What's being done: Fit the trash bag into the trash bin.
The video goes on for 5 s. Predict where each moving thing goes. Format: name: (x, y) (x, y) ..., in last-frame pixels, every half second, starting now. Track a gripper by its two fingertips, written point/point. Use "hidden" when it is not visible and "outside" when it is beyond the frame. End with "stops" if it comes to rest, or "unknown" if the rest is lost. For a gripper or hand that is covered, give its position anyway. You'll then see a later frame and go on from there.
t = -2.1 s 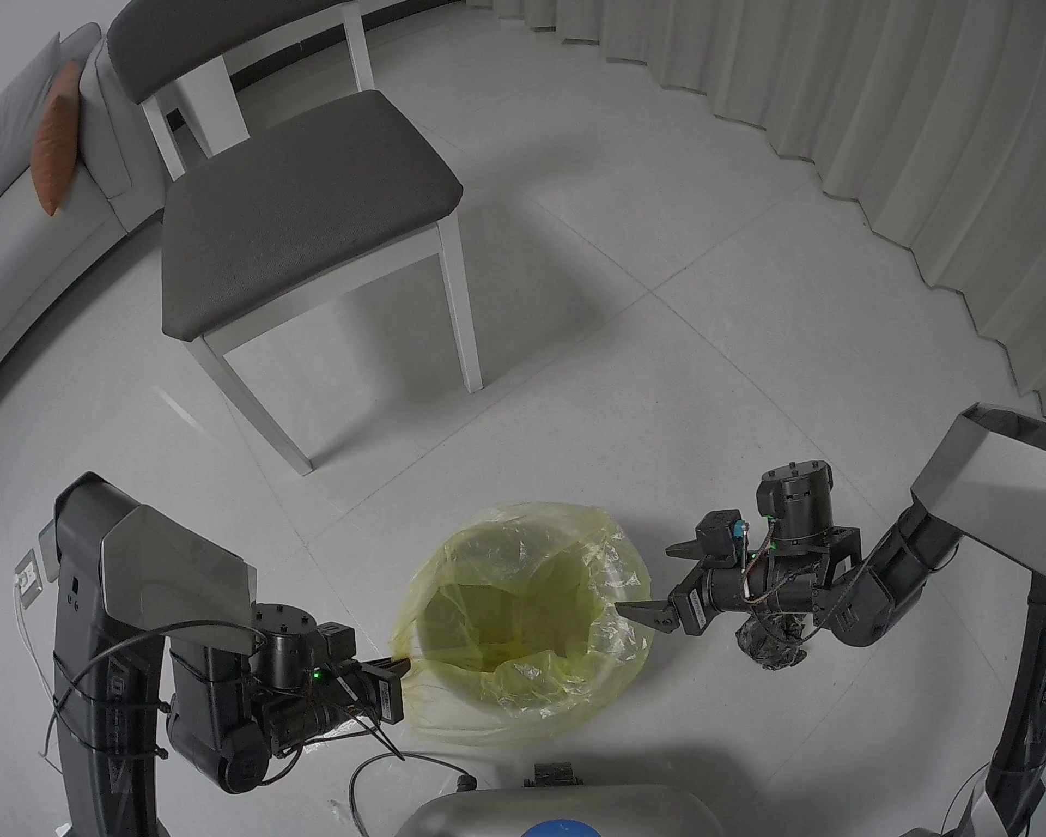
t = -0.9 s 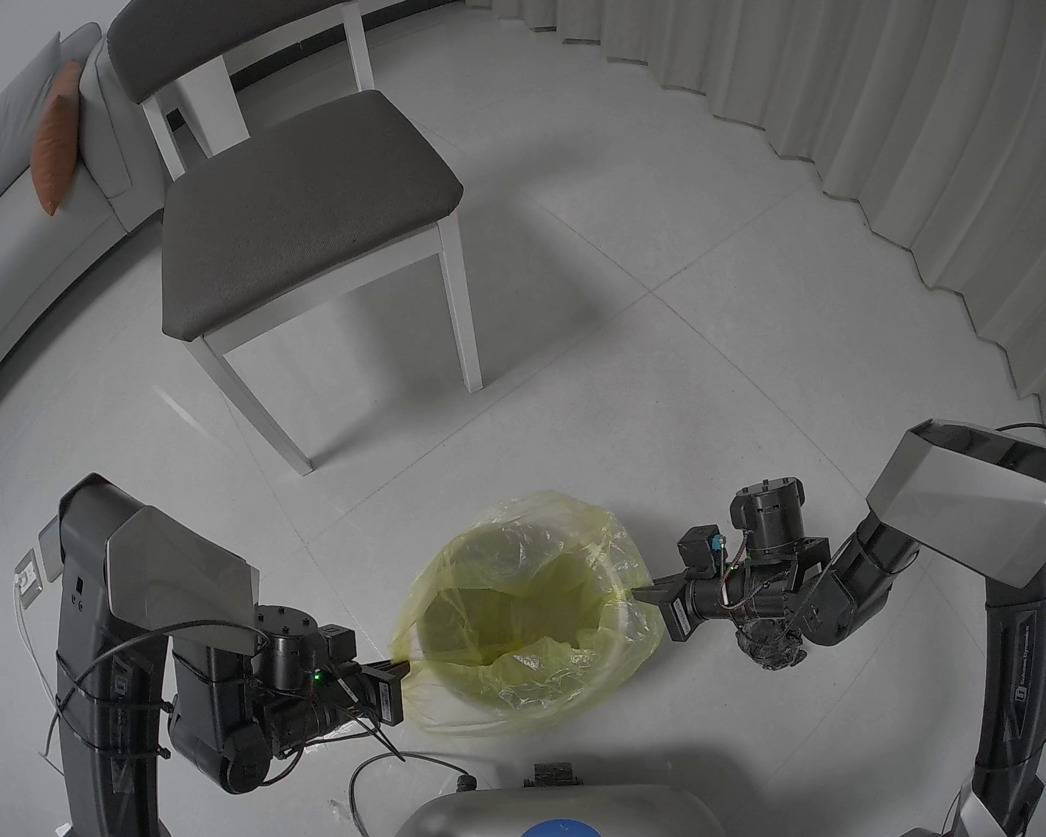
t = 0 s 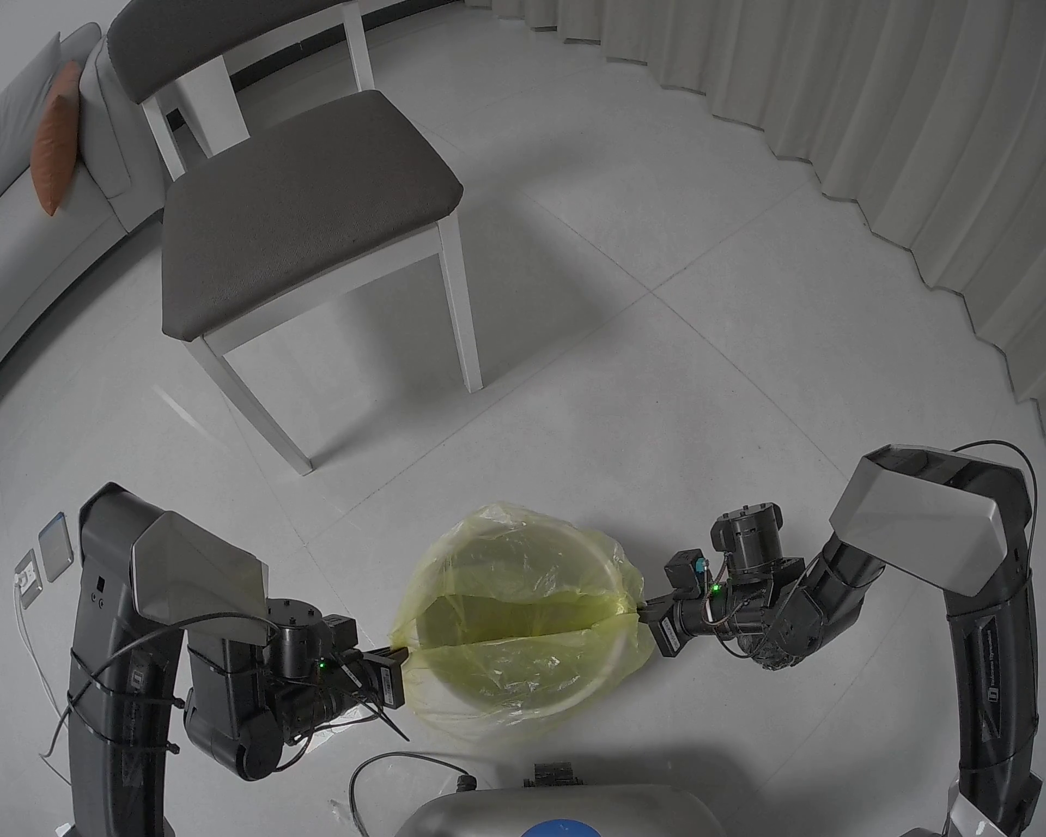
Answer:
white round trash bin: (525, 618) (525, 618) (525, 618) (525, 618) (525, 618) (525, 618) (525, 618) (525, 618) (525, 618) (519, 636) (517, 646)
robot's left gripper: (404, 657)/(407, 658) (386, 623)/(389, 623) (384, 619)/(388, 620) (384, 626)/(388, 626) (385, 632)/(389, 632) (380, 637)/(383, 637) (378, 635)/(382, 635) (378, 634)/(382, 634) (379, 631)/(382, 631) stops
robot's right gripper: (635, 604)/(637, 602) (639, 593)/(641, 590) (644, 586)/(647, 583) (642, 598)/(686, 551) (609, 576)/(655, 515) (549, 541)/(591, 469) (535, 563)/(567, 485) (531, 537)/(543, 506) (543, 497)/(544, 493) (542, 514)/(548, 502) (566, 498)/(604, 430)

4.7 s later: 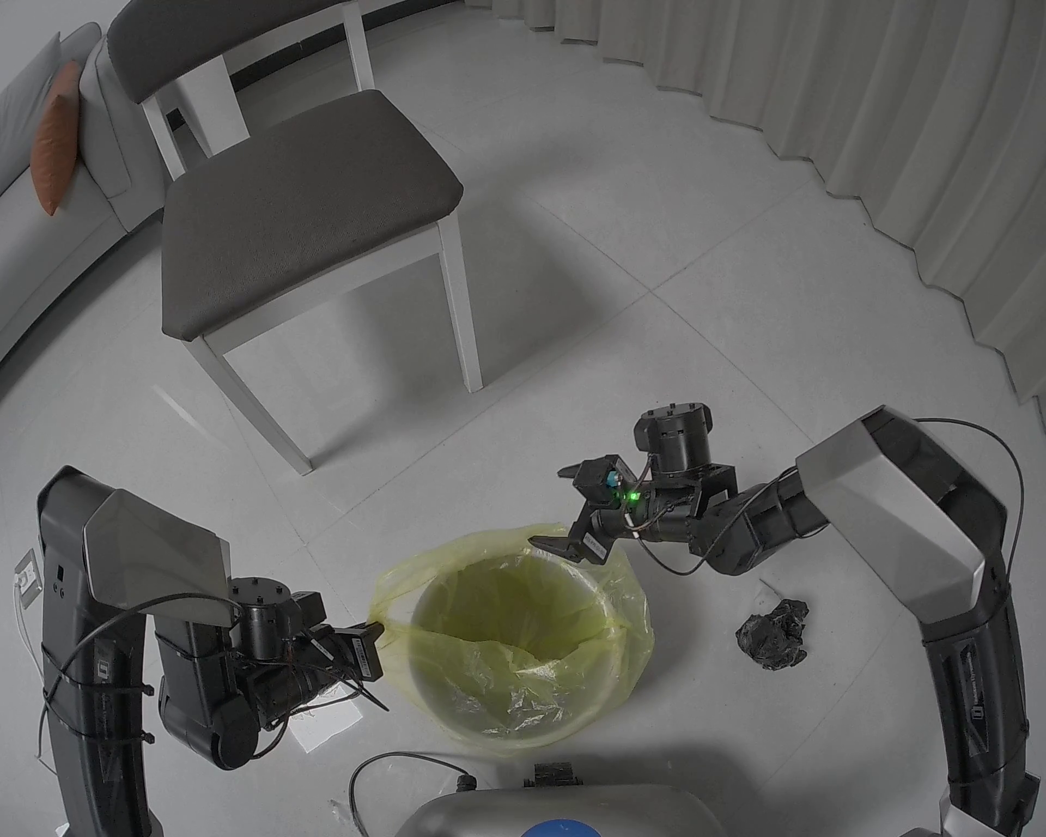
yellow plastic trash bag: (515, 634) (515, 631) (516, 632) (515, 625) (512, 612) (512, 594) (514, 571) stops
white round trash bin: (517, 646) (517, 646) (517, 646) (516, 635) (514, 617) (512, 594) (510, 569) stops
crumpled black plastic bundle: (771, 634) (771, 634) (771, 634) (771, 625) (769, 609) (767, 590) (765, 570) stops
robot's left gripper: (380, 631)/(383, 631) (381, 624)/(384, 624) (361, 622)/(396, 623) (335, 641)/(402, 643) (331, 650)/(397, 656) (332, 613)/(398, 610) (343, 609)/(407, 602) (337, 596)/(394, 578) (313, 599)/(362, 572) (311, 610)/(365, 589) (314, 607)/(368, 587)
robot's right gripper: (539, 526)/(570, 467) (578, 501)/(619, 429) (575, 526)/(615, 447) (580, 536)/(620, 457) (586, 532)/(626, 453) (597, 531)/(638, 453) (621, 540)/(662, 465) (613, 554)/(652, 477) (583, 578)/(620, 498) (530, 639)/(559, 558) (541, 619)/(542, 615)

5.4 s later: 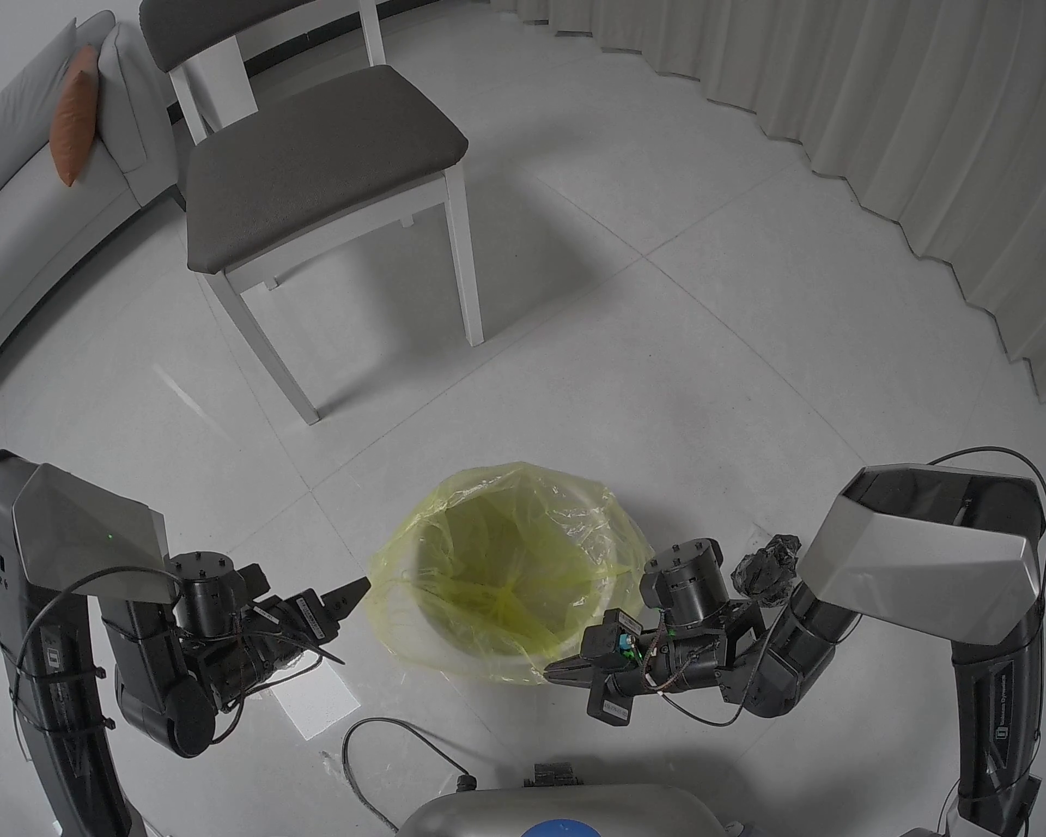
robot's left gripper: (314, 611)/(369, 591) (316, 611)/(371, 591) (317, 610)/(372, 590) (314, 591)/(370, 573) (316, 578)/(374, 563) (312, 586)/(372, 572) (305, 596)/(367, 583) (302, 601)/(365, 588) (302, 603)/(365, 590) (304, 607)/(366, 594) (306, 613)/(368, 599)
robot's right gripper: (552, 664)/(552, 661) (546, 676)/(551, 656) (548, 706)/(570, 617) (682, 564)/(724, 487) (769, 539)/(811, 486) (686, 513)/(731, 460) (609, 486)/(655, 433) (594, 498)/(629, 457) (602, 470)/(605, 468) (581, 480)/(583, 478) (580, 502)/(582, 500)

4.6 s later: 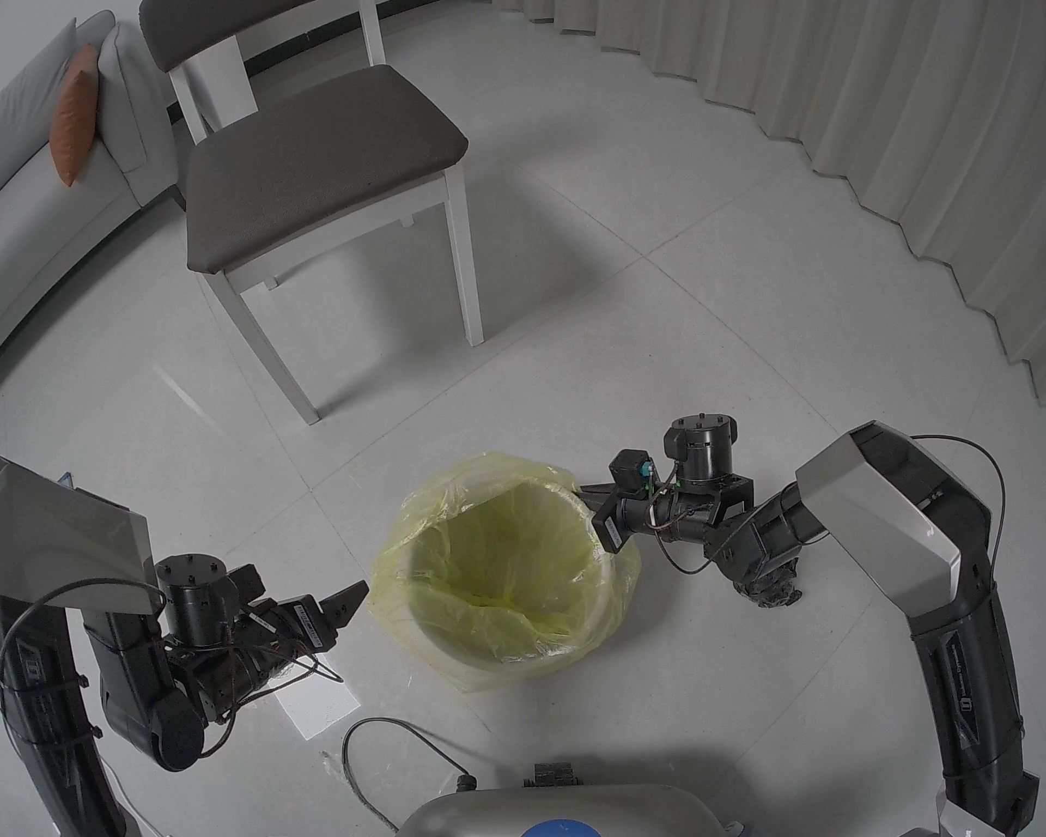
yellow plastic trash bag: (505, 569) (502, 574) (477, 593) stops
white round trash bin: (505, 574) (500, 580) (479, 602) stops
crumpled black plastic bundle: (765, 570) (765, 570) (765, 570) (765, 570) (765, 570) (758, 550) (751, 529) (692, 513) (556, 505) (499, 524) (496, 560)
robot's right gripper: (580, 487)/(582, 484) (580, 504)/(582, 502) (573, 530)/(617, 481) (648, 512)/(693, 466) (758, 557)/(796, 513) (753, 571)/(790, 531) (770, 544)/(772, 542) (735, 439)/(737, 436) (571, 423)/(574, 417) (490, 520)/(493, 514) (491, 547)/(493, 543)

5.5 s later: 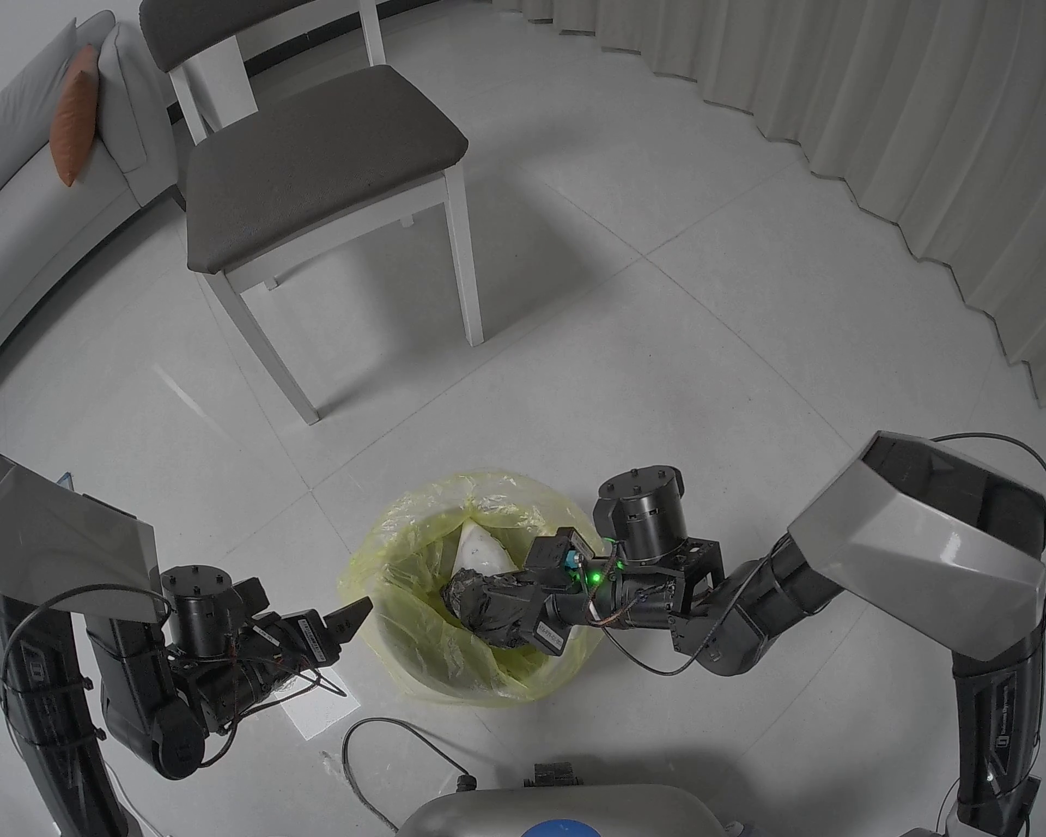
yellow plastic trash bag: (476, 588) (472, 593) (472, 595) (474, 595) (476, 595) (477, 595) (479, 597) (478, 596) (476, 595) (485, 587) (502, 575)
white round trash bin: (479, 602) (479, 602) (479, 602) (479, 602) (479, 602) (479, 602) (479, 602) (479, 602) (479, 602) (491, 593) (510, 581)
crumpled black plastic bundle: (492, 597) (494, 631) (489, 628) (493, 626) (497, 623) (502, 621) (502, 621) (502, 621) (502, 621) (509, 613) (524, 596)
robot's left gripper: (307, 624)/(370, 612) (307, 625)/(370, 613) (307, 624)/(370, 612) (315, 647)/(379, 637) (329, 656)/(392, 647) (322, 662)/(384, 658) (332, 639)/(394, 639) (316, 655)/(378, 660) (289, 657)/(352, 661) (266, 648)/(329, 651) (266, 647)/(329, 650)
robot's right gripper: (494, 576)/(496, 572) (494, 611)/(495, 607) (489, 606)/(491, 603) (479, 631)/(511, 557) (486, 602)/(523, 520) (490, 583)/(529, 496) (496, 580)/(537, 491) (527, 533)/(574, 449) (548, 506)/(593, 441) (548, 522)/(590, 464) (572, 487)/(577, 479)

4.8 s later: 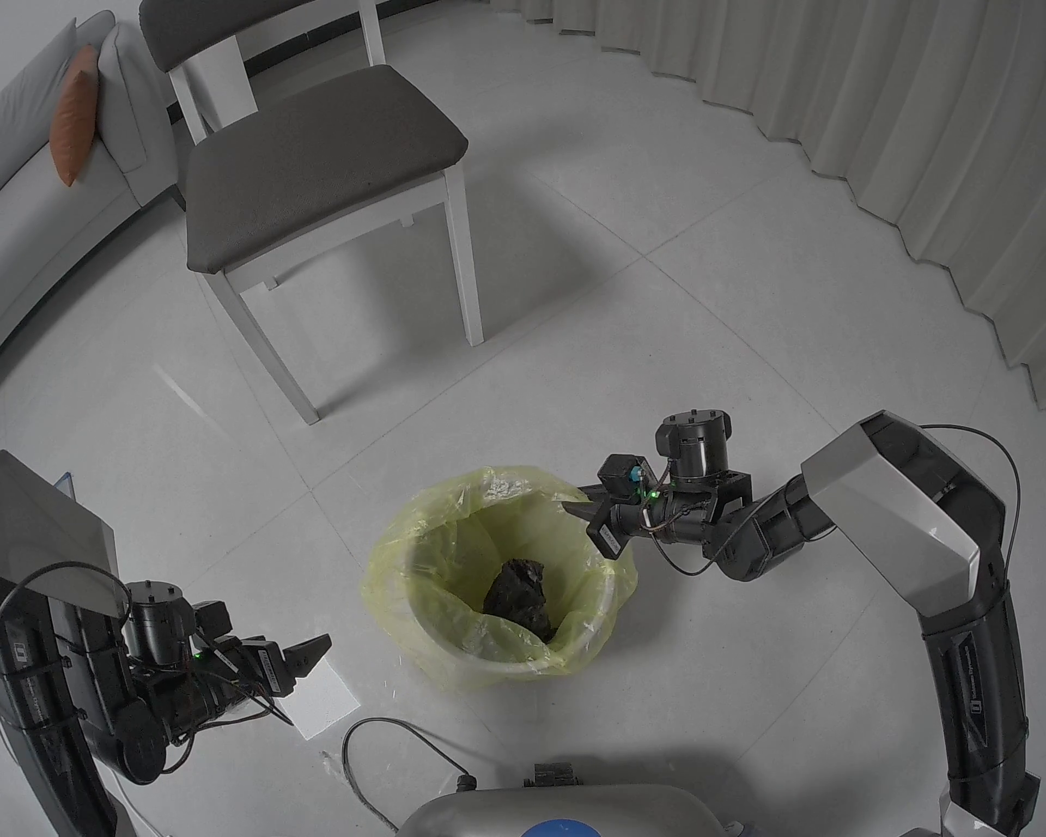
yellow plastic trash bag: (500, 575) (504, 574) (510, 566) (512, 564) (512, 564) (513, 564) (513, 564) (515, 572) (517, 581) (517, 595) (517, 603)
white round trash bin: (510, 580) (510, 582) (516, 572) (518, 569) (518, 569) (518, 569) (518, 569) (520, 577) (522, 587) (522, 601) (523, 610)
crumpled black plastic bundle: (520, 600) (531, 589) (535, 584) (536, 584) (536, 585) (536, 586) (536, 587) (537, 595) (538, 604) (539, 617) (539, 624)
robot's left gripper: (266, 646)/(329, 649) (267, 647)/(330, 649) (266, 647)/(329, 650) (263, 647)/(326, 649) (264, 651)/(327, 653) (269, 639)/(331, 639) (325, 533)/(383, 522) (352, 531)/(413, 521) (365, 526)/(427, 520) (381, 553)/(442, 547) (401, 554)/(460, 544)
robot's right gripper: (573, 495)/(579, 487) (563, 482)/(569, 475) (548, 505)/(594, 448) (580, 469)/(601, 444) (605, 456)/(607, 453) (602, 464)/(604, 462) (599, 451)/(601, 449) (576, 451)/(578, 448) stops

